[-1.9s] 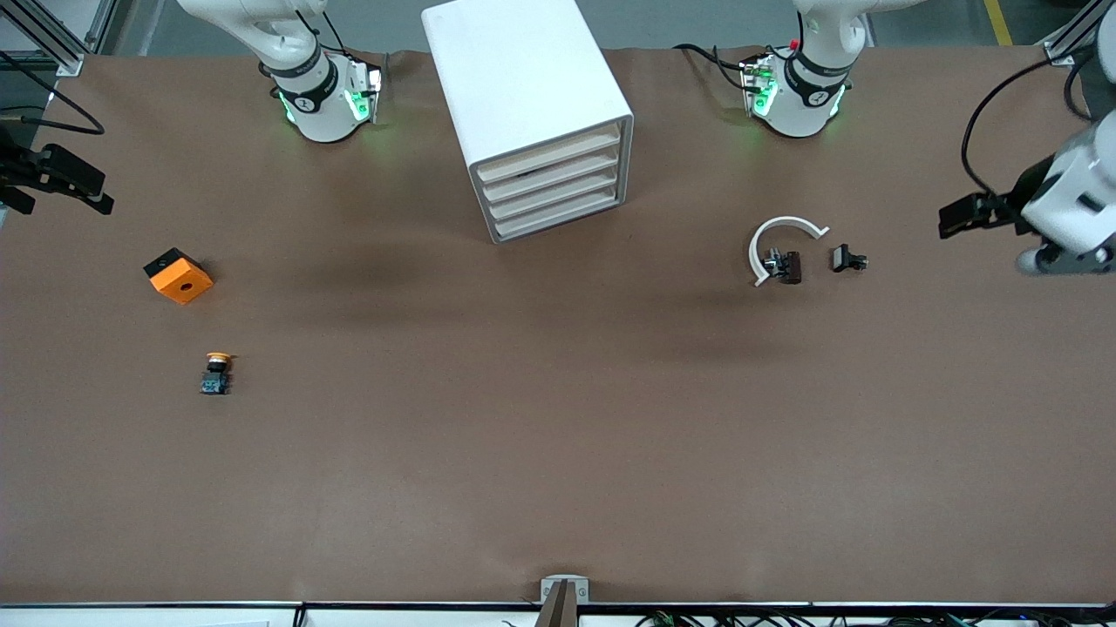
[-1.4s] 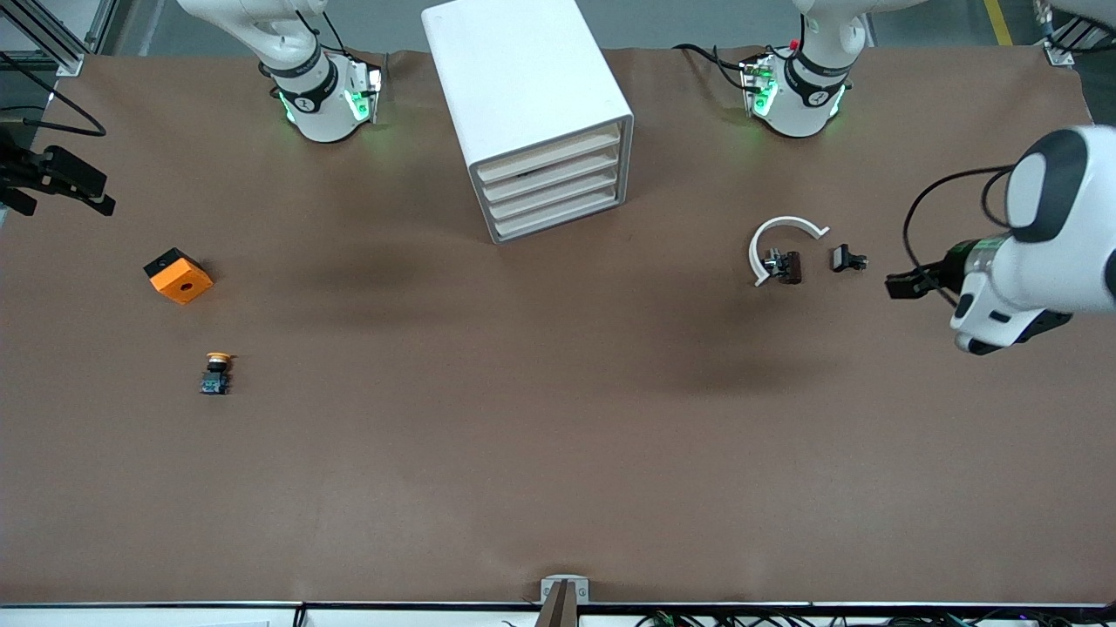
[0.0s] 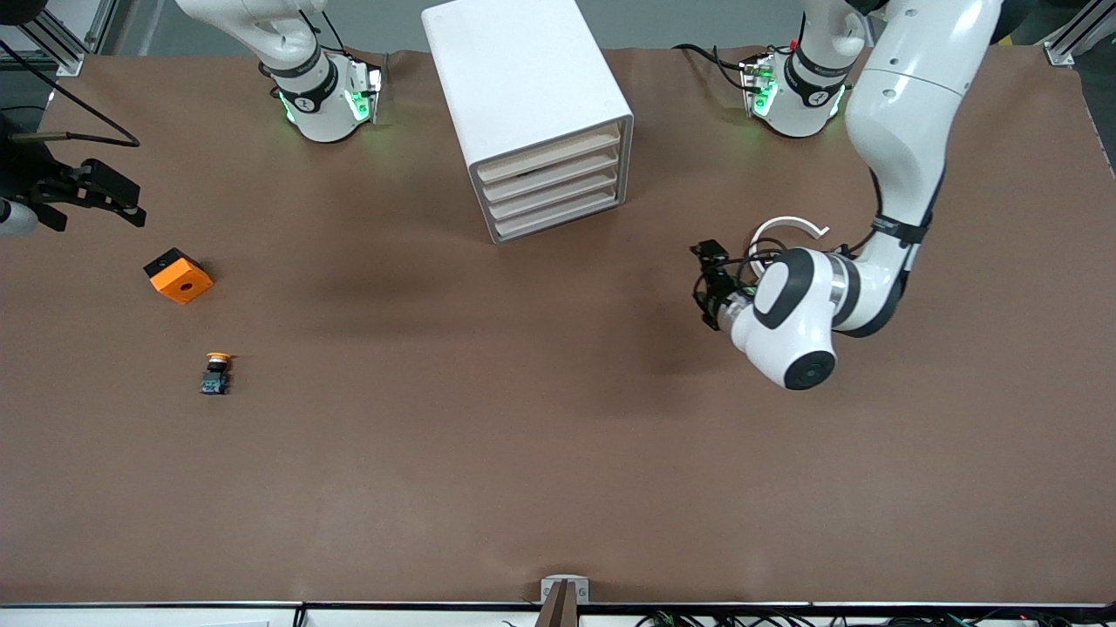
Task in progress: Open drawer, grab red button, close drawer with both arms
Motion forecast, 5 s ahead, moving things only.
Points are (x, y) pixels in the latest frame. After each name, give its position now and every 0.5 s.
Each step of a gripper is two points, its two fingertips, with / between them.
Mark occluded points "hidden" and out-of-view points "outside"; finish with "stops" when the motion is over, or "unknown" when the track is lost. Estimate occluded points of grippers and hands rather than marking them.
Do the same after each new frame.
red push button: hidden hidden hidden hidden hidden hidden (549, 191) (569, 224) (575, 237) stops
white drawer: (534, 122) (534, 122) (534, 122) (534, 122) (534, 122) (536, 129) (548, 163) (564, 197) (570, 209) stops
robot's left gripper: (696, 286)/(693, 244) (641, 263)/(634, 224) (588, 216)/(583, 187) (576, 196)/(570, 171) (567, 180)/(562, 160) (565, 174)/(564, 169) (580, 205)/(579, 200) (603, 241)/(602, 236) (623, 263)/(619, 247) (644, 287)/(637, 249) (709, 323)/(704, 271)
robot's right gripper: (69, 225)/(142, 221) (72, 227)/(145, 223) (109, 226)/(184, 214) (179, 207)/(252, 206) (275, 184)/(335, 208) (341, 178)/(390, 213) (404, 186)/(441, 230) (468, 192)/(496, 239) (511, 200)/(540, 242) (535, 210)/(563, 250) (540, 223)/(567, 264)

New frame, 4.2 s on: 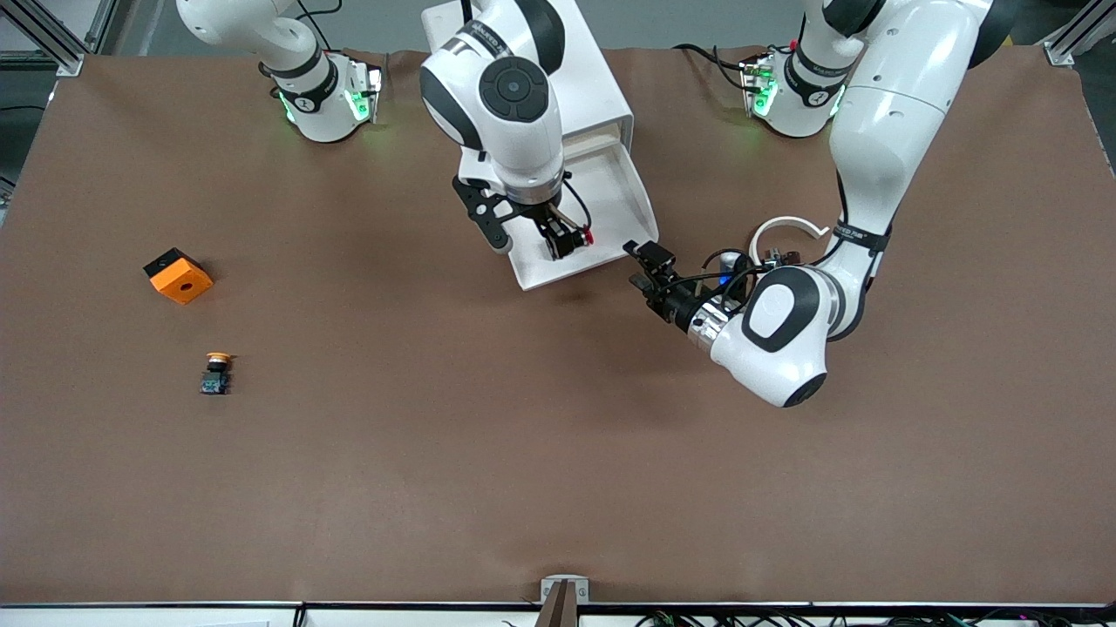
red push button: (575, 237) (575, 237) (575, 237) (575, 237) (575, 237) (575, 237) (575, 237) hidden hidden hidden (480, 228)
robot's left gripper: (632, 272)/(625, 243) (676, 308)/(666, 264) (741, 318)/(748, 259) (802, 300)/(836, 246) (826, 264)/(876, 225) (820, 253)/(871, 222) (804, 256)/(855, 227) (799, 265)/(849, 237) (798, 266)/(848, 238) (797, 267)/(847, 239) (742, 290)/(788, 262)
robot's right gripper: (527, 206)/(556, 248) (539, 217)/(567, 257) (540, 224)/(566, 265) (546, 233)/(572, 272) (552, 242)/(571, 269) (554, 244)/(570, 267) (560, 233)/(579, 259) (558, 233)/(580, 256) (558, 236)/(575, 252) (558, 234)/(574, 250) (502, 225)/(521, 242)

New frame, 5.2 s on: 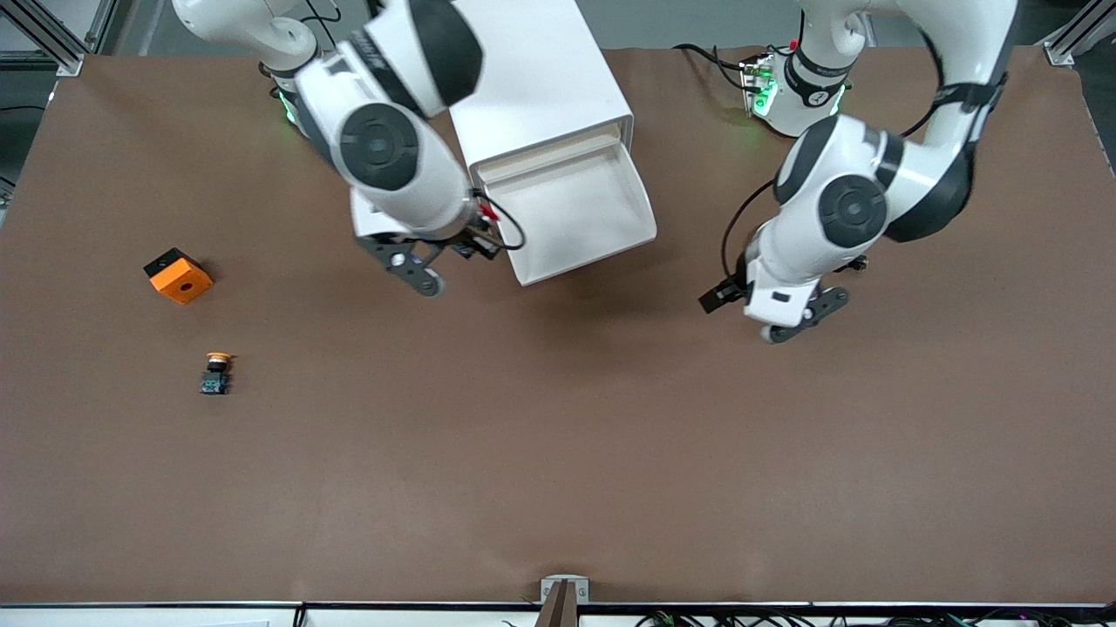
red push button: (480, 228) (381, 247) (310, 282) (258, 318) (240, 344) (243, 359) (251, 368) (259, 371) stops
white drawer: (568, 207) (568, 207) (566, 203) (555, 179) (537, 130) stops
robot's left gripper: (709, 301)/(753, 274) (640, 309)/(680, 280) (597, 285)/(635, 257) (572, 261)/(610, 234) (550, 224)/(586, 196) (543, 210)/(579, 181) (545, 218)/(580, 188) (620, 304)/(651, 263) (747, 353)/(778, 305) (856, 360)/(894, 313) (948, 319)/(1010, 287)
robot's right gripper: (458, 227)/(479, 243) (367, 249)/(392, 259) (295, 285)/(322, 289) (238, 328)/(264, 327) (223, 354)/(248, 353) (229, 370)/(252, 369) (241, 374)/(263, 374) (250, 378)/(271, 378) (244, 377)/(275, 377) (217, 356)/(266, 357) (169, 312)/(225, 313)

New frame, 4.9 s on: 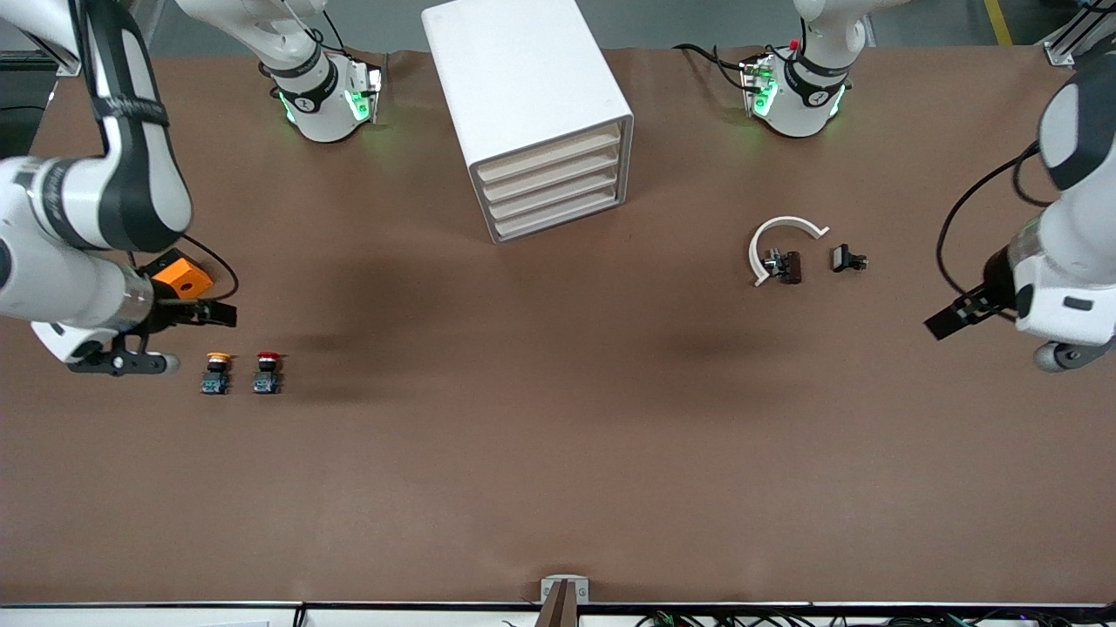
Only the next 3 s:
robot's left gripper: (933, 330)/(990, 295) (1000, 281)/(1070, 258) (1003, 215)/(1077, 204) (959, 180)/(1034, 173) (963, 185)/(1039, 179) (955, 204)/(1030, 199) (955, 219)/(1029, 215)
robot's right gripper: (178, 321)/(233, 322) (131, 281)/(193, 282) (83, 243)/(150, 247) (41, 219)/(112, 223) (22, 207)/(97, 209) (32, 210)/(107, 211) (24, 226)/(100, 227)

